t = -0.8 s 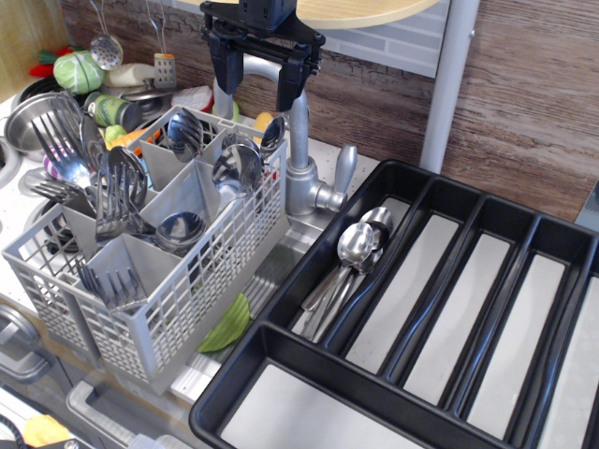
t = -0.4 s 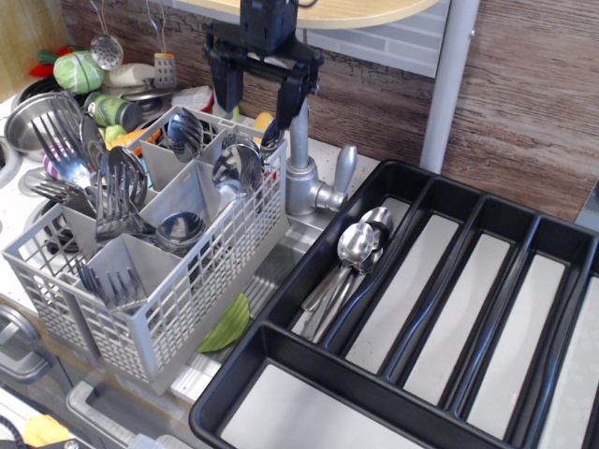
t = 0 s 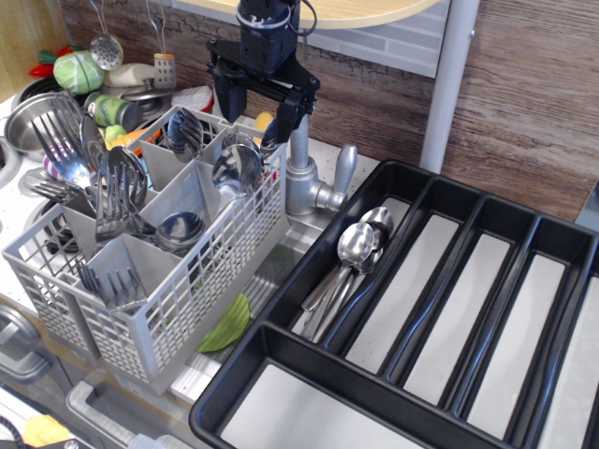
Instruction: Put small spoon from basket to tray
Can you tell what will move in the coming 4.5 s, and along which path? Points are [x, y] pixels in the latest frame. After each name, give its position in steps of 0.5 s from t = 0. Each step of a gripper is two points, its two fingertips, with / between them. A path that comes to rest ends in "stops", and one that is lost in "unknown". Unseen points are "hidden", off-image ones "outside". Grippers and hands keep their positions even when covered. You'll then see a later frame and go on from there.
small metal spoon: [247, 176] [247, 176] [247, 172] [253, 147] [278, 71] [349, 88] [353, 137] [358, 185] [357, 213] [345, 246]
black robot gripper: [231, 123]/[282, 142] [239, 134]/[275, 149] [251, 132]/[273, 141] [275, 100]/[284, 103] [313, 27]/[324, 31] [377, 31]/[389, 31] [380, 77]/[391, 76] [382, 123]/[394, 121] [375, 149]/[386, 147] [360, 184]/[372, 181]

